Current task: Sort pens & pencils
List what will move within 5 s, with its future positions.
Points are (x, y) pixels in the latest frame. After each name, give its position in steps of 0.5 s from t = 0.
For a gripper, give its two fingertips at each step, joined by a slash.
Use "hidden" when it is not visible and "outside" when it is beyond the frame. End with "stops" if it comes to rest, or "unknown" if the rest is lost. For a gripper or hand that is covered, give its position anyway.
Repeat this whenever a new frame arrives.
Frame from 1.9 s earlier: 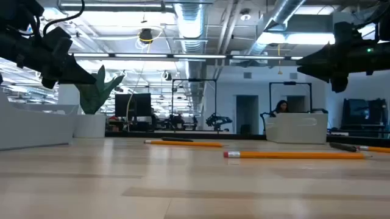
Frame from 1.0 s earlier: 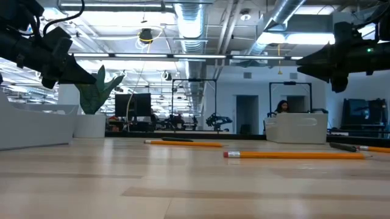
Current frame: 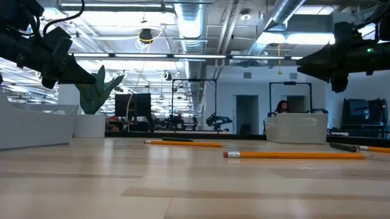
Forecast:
robot's left gripper: (94, 84)/(95, 83) (94, 84)/(95, 83) (94, 84)/(95, 83) (94, 84)/(95, 83) (98, 78)/(99, 77) (99, 72)/(99, 69) (106, 29)/(105, 25) (93, 40)/(87, 38) (77, 70)/(68, 67) (72, 93)/(63, 92) (66, 106)/(58, 105)

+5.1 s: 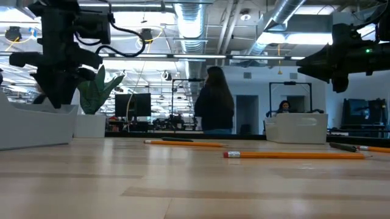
white plastic bin: (30, 123) (30, 123) (30, 123) (30, 123) (31, 123) (32, 123) (33, 122) (38, 117) (72, 79) (133, 67) (185, 80)
robot's left gripper: (64, 108)/(56, 108) (54, 124)/(45, 123) (46, 134)/(35, 133) (58, 135)/(48, 135) (55, 135)/(54, 135) (54, 135)/(54, 135) (54, 135)/(54, 135) (71, 126)/(71, 126) (115, 90)/(115, 90) (157, 66)/(157, 66) (193, 76)/(193, 76)

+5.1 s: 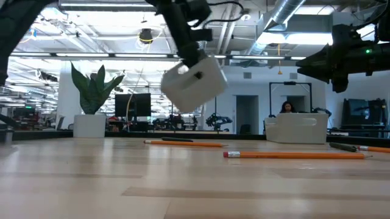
white plastic bin: (194, 84) (218, 103) (215, 114) (224, 114) (228, 118) (228, 119) (228, 119) (229, 122) (232, 126) stops
robot's left gripper: (200, 78)/(200, 78) (220, 94)/(220, 94) (219, 105)/(219, 105) (223, 102)/(223, 103) (224, 102)/(224, 102) (224, 102)/(225, 102) (225, 102)/(225, 102) (227, 104)/(227, 105) (227, 117)/(227, 117) (227, 116)/(228, 117) (230, 111)/(231, 114)

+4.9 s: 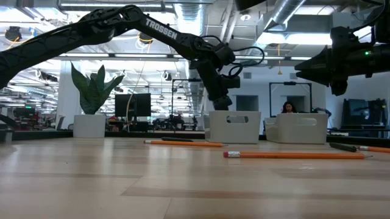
robot's left gripper: (229, 112)/(230, 116) (229, 109)/(231, 112) (229, 78)/(232, 80) (222, 22)/(226, 19) outside outside (154, 5)/outside (154, 18)/(155, 10) (154, 20)/(153, 13) (136, 34)/(136, 26) (136, 36)/(136, 28)
robot's right gripper: (295, 68)/(297, 75) (295, 68)/(297, 76) (295, 68)/(297, 75) (296, 56)/(297, 64) (298, 44)/(299, 52) (298, 43)/(299, 52) (298, 43)/(299, 52) (298, 42)/(299, 53) (300, 31)/(300, 43) (302, 31)/(307, 41) (323, 41)/(334, 49)

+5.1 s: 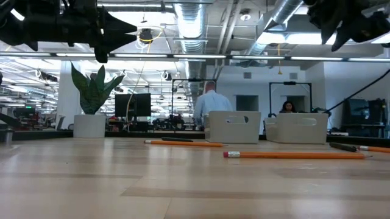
black pen: (343, 147) (343, 147) (343, 147) (343, 147) (343, 147) (343, 147) (346, 147) (350, 147) (343, 141) (315, 119) (278, 87)
robot's left gripper: (136, 36)/(136, 29) (137, 40)/(136, 33) (136, 43)/(136, 35) (136, 43)/(136, 36) (136, 46)/(136, 39) (136, 48)/(136, 41) stops
robot's right gripper: (324, 44)/(335, 52) (333, 78)/(346, 81) (334, 108)/(348, 112) (324, 117)/(338, 122) (332, 131)/(347, 133) (332, 143)/(347, 145) (336, 149)/(349, 150) (339, 149)/(345, 149) (329, 143)/(336, 144) (298, 119)/(303, 121) (268, 87)/(272, 89)

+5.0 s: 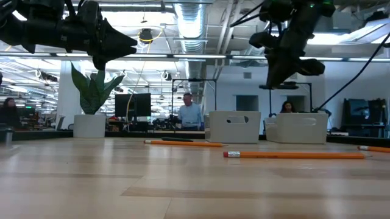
black pen: (278, 87) (286, 91) (283, 100) (291, 117) (297, 129) (297, 132) (297, 139) hidden hidden hidden hidden
robot's left gripper: (136, 49)/(136, 43) (135, 55)/(136, 49) (135, 56)/(136, 51) stops
robot's right gripper: (268, 87)/(272, 89) (278, 91)/(281, 92) (277, 99)/(280, 100) (288, 120)/(291, 119) (293, 131)/(295, 131) (292, 131)/(295, 130) (293, 131)/(298, 130) (291, 102)/(296, 102) (286, 65)/(291, 69) (328, 63)/(335, 68) (361, 91)/(377, 92)

